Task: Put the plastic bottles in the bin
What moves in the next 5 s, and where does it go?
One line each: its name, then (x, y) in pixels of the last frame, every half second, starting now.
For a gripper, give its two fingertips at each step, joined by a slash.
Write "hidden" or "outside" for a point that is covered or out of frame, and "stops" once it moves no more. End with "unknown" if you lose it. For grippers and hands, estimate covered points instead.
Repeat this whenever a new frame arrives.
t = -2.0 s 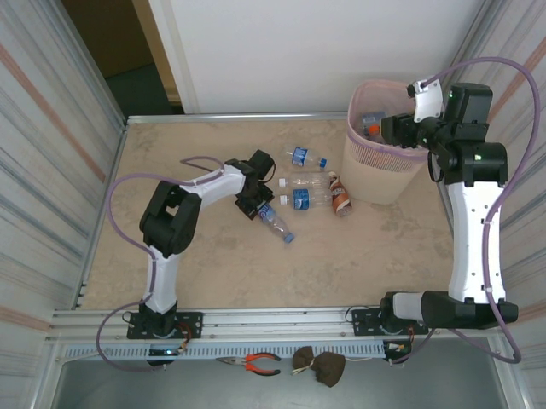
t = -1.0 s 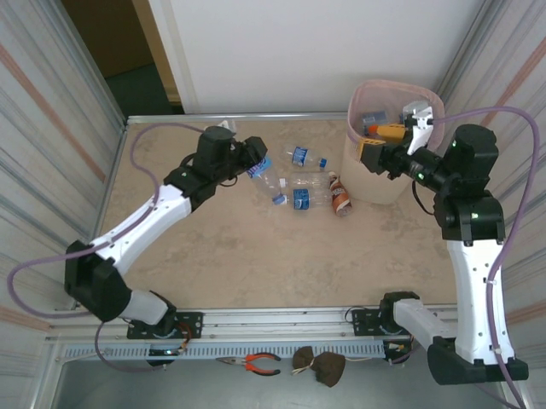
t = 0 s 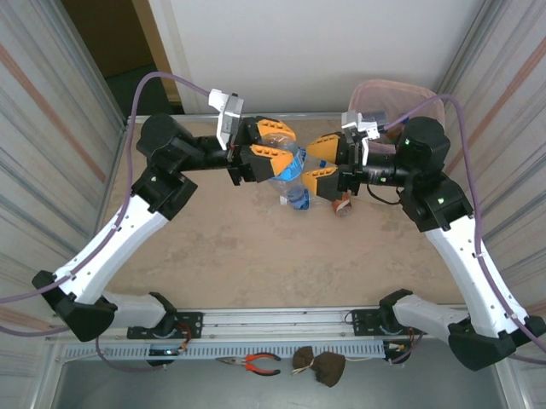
clear bottle with light blue label: (288, 168) (286, 171) (287, 169) (288, 166) (288, 165) (311, 143) (362, 105) (403, 89) (404, 110) (404, 131) (405, 134)
robot's left gripper: (294, 138)/(291, 157) (295, 147)/(291, 167) (296, 144)/(295, 162) (296, 140)/(296, 158) (295, 140)/(295, 158) (269, 125)/(277, 155) (256, 122)/(269, 147) (256, 123)/(269, 147) (257, 129)/(270, 150) (251, 131)/(264, 151) (250, 131)/(263, 151)
robot's right gripper: (304, 175)/(308, 150) (299, 187)/(301, 158) (294, 200)/(294, 167) (279, 194)/(281, 171) (279, 188)/(281, 172) (293, 170)/(296, 157) (356, 113)/(366, 109) (397, 94)/(409, 96) (399, 124)/(413, 128) (396, 132)/(418, 138) (405, 117)/(423, 121)

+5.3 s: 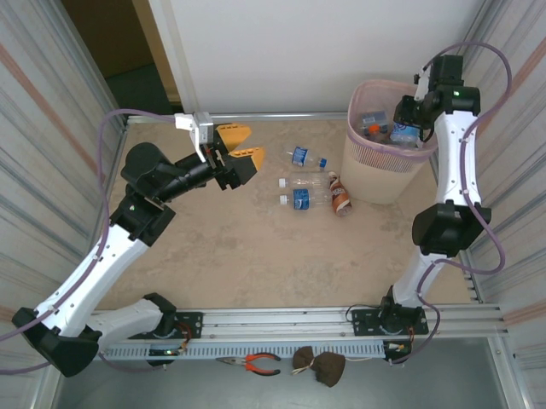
white-capped bottle with dark blue label: (307, 199) (307, 199) (307, 199) (307, 199) (307, 199) (307, 199) (307, 199) (307, 199) (308, 199) (305, 196) (308, 168)
robot's left gripper: (250, 131)/(263, 151) (251, 131)/(264, 150) (260, 139)/(275, 155) (277, 160)/(291, 178) (284, 178)/(292, 203) (281, 192)/(281, 215) (287, 193)/(286, 212) (286, 195)/(286, 211) (285, 199)/(285, 209) (280, 200)/(280, 208) (280, 180)/(282, 189)
robot's right gripper: (400, 117)/(409, 119) (402, 124)/(410, 126) (410, 122)/(419, 124) (414, 115)/(425, 117) (413, 121)/(425, 123) (414, 121)/(425, 122) (415, 120)/(426, 122) (414, 121)/(425, 123) (416, 120)/(427, 122) (411, 124)/(422, 126) (388, 126)/(400, 129)

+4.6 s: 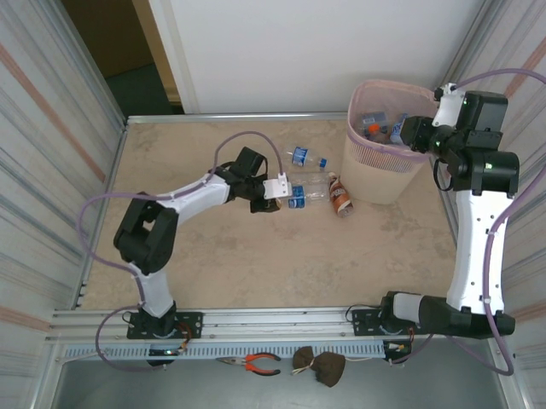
white-capped bottle with dark blue label: (305, 195) (309, 161) (321, 142) (329, 129) (337, 126) (341, 122) (363, 106) (388, 87) (384, 92) (372, 102) (367, 108)
robot's left gripper: (279, 197)/(280, 205) (281, 172)/(284, 181) (298, 157)/(302, 167) (305, 146)/(310, 155) (310, 146)/(315, 156) (308, 140)/(318, 159) (298, 136)/(311, 160) (293, 140)/(307, 164) (291, 143)/(304, 167) stops
robot's right gripper: (407, 125)/(418, 127) (383, 125)/(395, 127) (354, 117)/(368, 118) (342, 119)/(355, 117) (338, 118)/(348, 116) (342, 114)/(350, 114) (390, 85)/(401, 91) (393, 77)/(409, 78) (370, 90)/(385, 87) (362, 101)/(377, 96) (360, 104)/(374, 100)

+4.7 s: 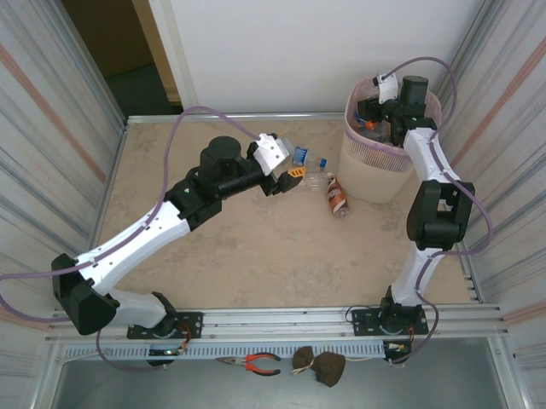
robot's left gripper: (290, 146)/(304, 169) (286, 146)/(300, 170) (284, 145)/(299, 169) (283, 145)/(298, 169) (283, 146)/(298, 169) (283, 147)/(298, 170) (282, 152)/(296, 176) (289, 168)/(298, 188) (275, 175)/(280, 193) (281, 173)/(280, 196) (282, 171)/(282, 189)
robot's right gripper: (360, 104)/(374, 99) (358, 108)/(376, 102) (369, 94)/(393, 87) (372, 81)/(378, 79) (371, 98)/(375, 97) (373, 98)/(378, 97) (379, 92)/(387, 91) (385, 101)/(395, 99) (393, 121)/(405, 119) (394, 126)/(406, 124) (394, 128)/(406, 126)

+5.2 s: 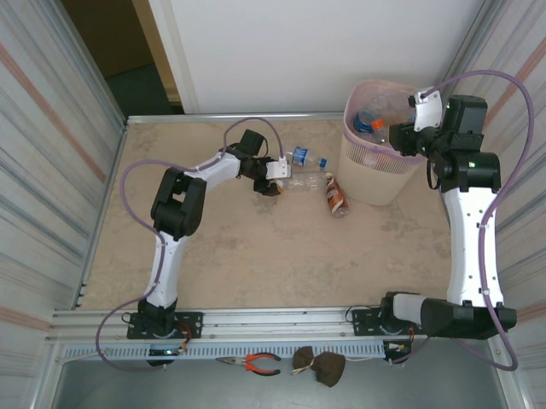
clear unlabelled bottle: (303, 182) (302, 181) (292, 169) (294, 143) (320, 142) (336, 135) (342, 131) (352, 118) (409, 90) (405, 97) (398, 107)
robot's left gripper: (281, 176)/(281, 190) (279, 180)/(279, 187) (266, 173)/(267, 180) (270, 154)/(273, 163) (298, 159)/(301, 168) (312, 150)/(315, 160) (315, 150)/(318, 160) (310, 141)/(319, 164) (300, 144)/(310, 168) (297, 147)/(307, 170) (296, 149)/(307, 172)
robot's right gripper: (394, 128)/(406, 126) (396, 128)/(408, 125) (388, 129)/(402, 127) (370, 125)/(386, 124) (356, 120)/(371, 119) (351, 122)/(364, 120) (350, 122)/(358, 120) (361, 107)/(371, 107) (408, 80)/(427, 82) (411, 82)/(429, 84) (394, 89)/(410, 92)

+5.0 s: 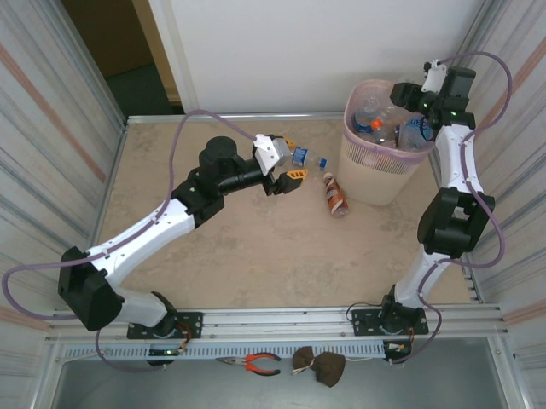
clear unlabelled bottle: (398, 107) (394, 110) (394, 110) (392, 111) stops
robot's left gripper: (296, 149)/(307, 172) (295, 148)/(306, 171) (295, 148)/(306, 171) (295, 148)/(306, 171) (295, 148)/(306, 171) (290, 150)/(302, 171) (282, 152)/(296, 170) (272, 159)/(287, 174) (270, 158)/(285, 172) stops
robot's right gripper: (395, 89)/(410, 92) (411, 75)/(433, 79) (408, 74)/(414, 75) (404, 99)/(409, 100) (409, 93)/(415, 94) (388, 107)/(394, 107) (346, 161)/(356, 158) (336, 207)/(352, 202) (329, 210)/(348, 203) (328, 207)/(344, 199) (330, 208)/(344, 201)

